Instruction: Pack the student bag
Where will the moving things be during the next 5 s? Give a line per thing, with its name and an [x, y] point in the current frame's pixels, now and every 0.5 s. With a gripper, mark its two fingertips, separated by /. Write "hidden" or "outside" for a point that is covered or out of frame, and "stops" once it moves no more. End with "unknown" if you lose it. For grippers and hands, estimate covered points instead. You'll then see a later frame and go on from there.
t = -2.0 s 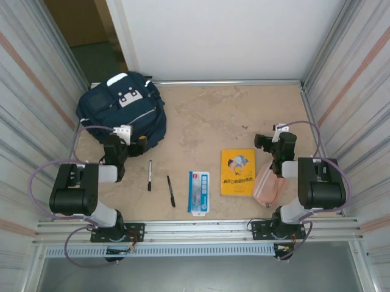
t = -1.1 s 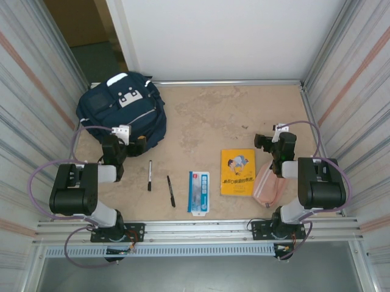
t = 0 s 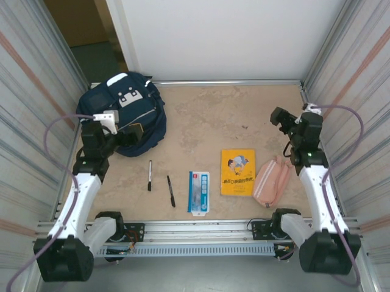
navy backpack: [122, 114] [122, 114] [122, 114] [125, 114] [136, 118] [160, 125] [170, 126] [175, 126] [181, 122] [188, 115] [193, 112]
robot's left gripper: [106, 129]/[129, 126] [127, 147]/[144, 140] [136, 139]/[157, 137] [139, 121]/[158, 125] [163, 123]/[163, 124] [193, 131]/[194, 131] [208, 140]/[208, 141] [195, 137]/[195, 138] [193, 141]/[193, 142] [179, 132]/[179, 132] [171, 131]/[174, 141]
robot's right gripper: [281, 109]/[300, 120] [246, 129]/[265, 139] [180, 175]/[201, 168] [188, 182]/[209, 172] [204, 167]/[226, 161] [241, 148]/[261, 153] [240, 145]/[254, 157] [221, 129]/[232, 141] [208, 121]/[210, 124] [215, 126]/[215, 126] [206, 131]/[212, 137]

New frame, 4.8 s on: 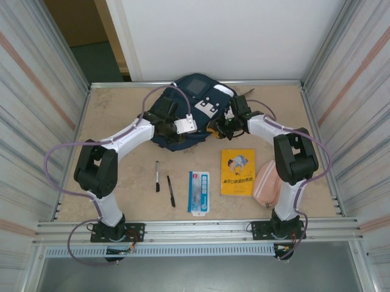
navy backpack: [193, 111] [193, 112] [193, 112] [193, 114] [192, 115] [191, 117] stops
robot's left gripper: [172, 129]/[174, 136] [184, 135]/[188, 147] [187, 133]/[189, 139] [190, 128]/[190, 128] [190, 124]/[190, 124] [195, 126]/[196, 126] stops
robot's right gripper: [208, 128]/[211, 132] [218, 129]/[226, 134] [234, 139]/[244, 144] [227, 135]/[236, 138] [220, 127]/[226, 128] [219, 120]/[225, 122] [220, 120]/[228, 121] [216, 120]/[224, 119] [218, 119]/[220, 119] [229, 115]/[230, 115] [221, 120]/[226, 119]

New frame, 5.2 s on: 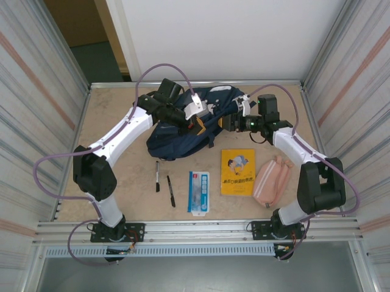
navy backpack: [191, 120] [191, 120] [190, 121] [189, 122] [189, 123] [190, 124] [193, 125] [194, 125] [198, 125] [202, 124] [210, 122]
robot's left gripper: [197, 129]/[197, 129] [197, 128]/[197, 129] [196, 127]/[196, 127] [194, 127]/[194, 127] [195, 126]/[195, 126] [198, 122]/[200, 127] [155, 137]/[164, 138] [146, 158]/[156, 154] [159, 155]/[167, 152] [160, 153]/[167, 149] [164, 147]/[172, 143]
robot's right gripper: [219, 121]/[225, 120] [218, 120]/[224, 119] [213, 121]/[215, 120] [216, 121]/[217, 121] [211, 130]/[211, 130] [212, 140]/[212, 140] [215, 145]/[215, 145] [213, 149]/[213, 149] [214, 155]/[215, 155] [211, 161]/[212, 161] [201, 167]/[204, 167]

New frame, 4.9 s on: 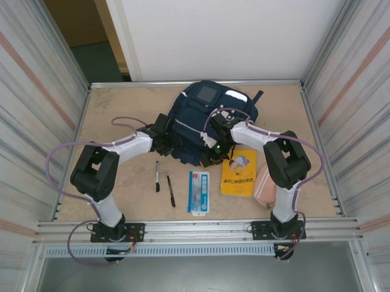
yellow book: [238, 173] [239, 173] [239, 173] [239, 173] [239, 173] [239, 173] [239, 173] [239, 173] [240, 173] [246, 176] [246, 176]
robot's left gripper: [163, 147]/[170, 144] [162, 142]/[171, 140] [189, 152]/[199, 155] [195, 150]/[206, 152] [201, 151]/[203, 151] [207, 153]/[208, 153] [211, 153]/[211, 153] [201, 151]/[201, 151] [192, 151]/[193, 151] [218, 154]/[218, 154] [219, 153]/[219, 153]
robot's right gripper: [203, 167]/[205, 166] [210, 156]/[216, 156] [226, 145]/[234, 150] [229, 141]/[237, 146] [234, 142]/[241, 146] [233, 143]/[240, 152] [220, 151]/[223, 155] [227, 145]/[227, 145] [225, 134]/[230, 141] [227, 141]/[233, 151] [233, 148]/[238, 159]

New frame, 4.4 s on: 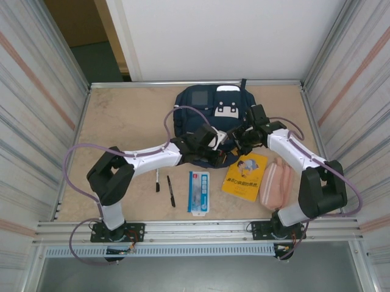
navy backpack: [214, 123] [215, 122] [215, 121] [215, 120] [213, 120] [212, 119] [213, 119] [210, 119] [201, 119] [194, 119] [194, 120]
robot's left gripper: [216, 153]/[216, 153] [219, 153]/[219, 153] [219, 152]/[219, 152] [200, 147]/[201, 147] [195, 149]/[195, 149] [221, 147]/[221, 147] [222, 150]/[222, 150] [191, 149]/[191, 149] [196, 152]/[196, 152] [209, 147]/[209, 147] [213, 148]/[213, 148]
robot's right gripper: [225, 139]/[231, 149] [232, 148]/[237, 158] [232, 151]/[236, 158] [235, 141]/[235, 141] [233, 130]/[237, 137] [235, 141]/[240, 151] [234, 148]/[235, 151] [231, 139]/[231, 139] [227, 134]/[230, 138] [223, 144]/[230, 151] [222, 141]/[228, 150]

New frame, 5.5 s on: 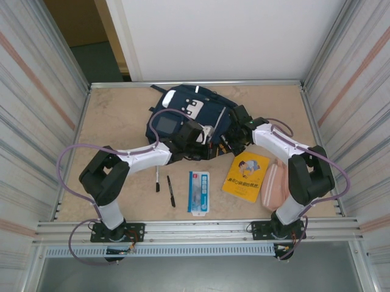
robot's left gripper: [210, 148]/[210, 149] [172, 146]/[172, 146] [165, 146]/[166, 146] [147, 145]/[155, 143] [147, 146]/[156, 143] [167, 126]/[176, 125] [207, 128]/[214, 136] [198, 129]/[207, 137] [201, 132]/[201, 132] [187, 112]/[187, 112] [178, 90]/[178, 90]
robot's right gripper: [223, 147]/[223, 147] [221, 144]/[221, 144] [215, 150]/[215, 150] [200, 152]/[203, 156] [200, 131]/[204, 136] [245, 118]/[253, 123] [272, 121]/[286, 138] [267, 139]/[283, 154] [259, 151]/[275, 166] [244, 150]/[260, 164] [235, 147]/[252, 159]

